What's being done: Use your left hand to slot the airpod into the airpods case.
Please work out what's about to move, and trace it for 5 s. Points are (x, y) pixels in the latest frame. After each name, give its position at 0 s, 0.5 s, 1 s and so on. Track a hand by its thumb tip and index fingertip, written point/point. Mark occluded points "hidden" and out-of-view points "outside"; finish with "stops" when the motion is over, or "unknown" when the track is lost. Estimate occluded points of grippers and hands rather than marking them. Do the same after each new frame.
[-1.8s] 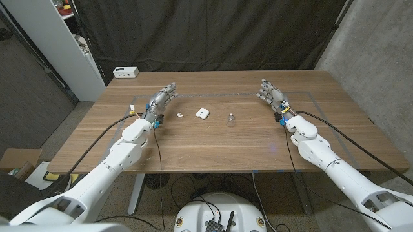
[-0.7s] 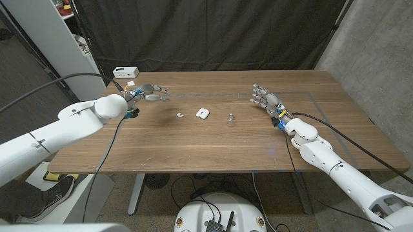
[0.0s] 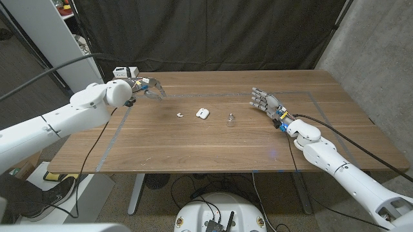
left robot hand: (161, 100)/(164, 95) (165, 105)/(168, 99) (169, 110)/(172, 103) (173, 113)/(176, 106) (175, 115)/(178, 109) (177, 116)/(179, 110) (178, 116)/(180, 111) (179, 116)/(181, 113) (179, 116)/(181, 112) (180, 114)/(182, 111) (182, 110)/(184, 108)
right robot hand: (260, 97)/(253, 88) (261, 99)/(254, 90) (262, 100)/(255, 91) (263, 101)/(256, 92) (265, 102)/(258, 93) (267, 103)/(260, 94) (269, 104)/(262, 95) stops

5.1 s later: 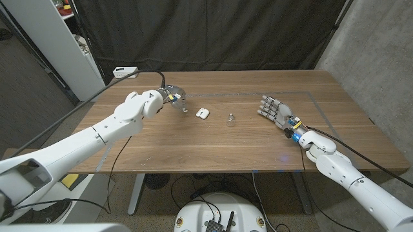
white AirPod earbud: (185, 110) (190, 108) (193, 106) (194, 108) (195, 109) (195, 109) (197, 110) (199, 111) stops
left robot hand: (183, 110)/(185, 108) (188, 106)/(191, 105) (191, 106)/(194, 104) (192, 107)/(195, 106) (193, 108)/(196, 106) (194, 108)/(197, 106) (195, 109)/(198, 107) (197, 110)/(201, 108) stops
right robot hand: (272, 106)/(263, 97) (279, 104)/(270, 95) (285, 104)/(275, 95) (287, 105)/(277, 96) (289, 106)/(279, 97) (290, 107)/(279, 98) (291, 108)/(280, 99) (292, 111)/(282, 101) (295, 113)/(285, 102) stops

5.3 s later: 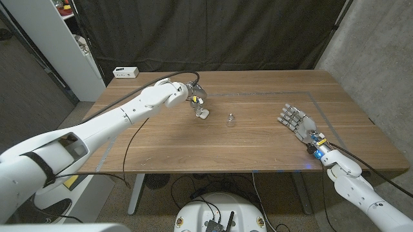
robot's left hand: (196, 109) (197, 109) (199, 111) (201, 113) (202, 115) (203, 114) (210, 109) (205, 107) (200, 112) (198, 111) (197, 111)
robot's right hand: (289, 106) (290, 107) (292, 108) (293, 108) (292, 109) (290, 109) (288, 108) (286, 107) (284, 106) (282, 104) (279, 102)

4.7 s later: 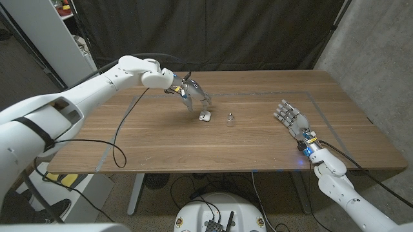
left robot hand: (191, 111)/(206, 110) (191, 111)/(206, 112) (194, 111)/(209, 110) (195, 113)/(209, 110) (194, 116)/(207, 112) (196, 117)/(209, 113) (198, 117)/(211, 113) (201, 118)/(213, 113) (202, 118)/(215, 114) (204, 118)/(215, 115) (206, 115)/(213, 114)
right robot hand: (294, 113)/(283, 100) (289, 111)/(279, 99) (288, 111)/(277, 99) (284, 106)/(272, 93) (284, 103)/(270, 90) (283, 103)/(269, 90) (283, 104)/(269, 91) (284, 104)/(271, 92) (285, 104)/(272, 92) stops

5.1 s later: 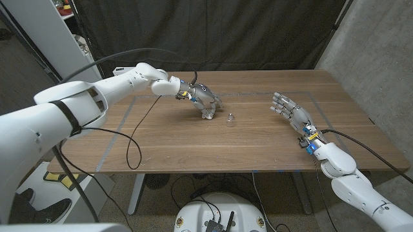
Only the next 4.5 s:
left robot hand: (206, 115)/(213, 113) (210, 109)/(214, 111) (207, 108)/(211, 111) (203, 107)/(208, 111) (203, 106)/(207, 111) (203, 106)/(208, 111) (205, 106)/(209, 112) (206, 107)/(210, 113) (209, 102)/(215, 103) (212, 94)/(219, 90)
right robot hand: (287, 105)/(275, 93) (287, 105)/(276, 92) (286, 104)/(274, 91) (284, 103)/(272, 91) (284, 103)/(272, 90) (284, 103)/(272, 91) (285, 104)/(273, 91) (286, 104)/(275, 91) (286, 101)/(274, 89) (285, 98)/(273, 85)

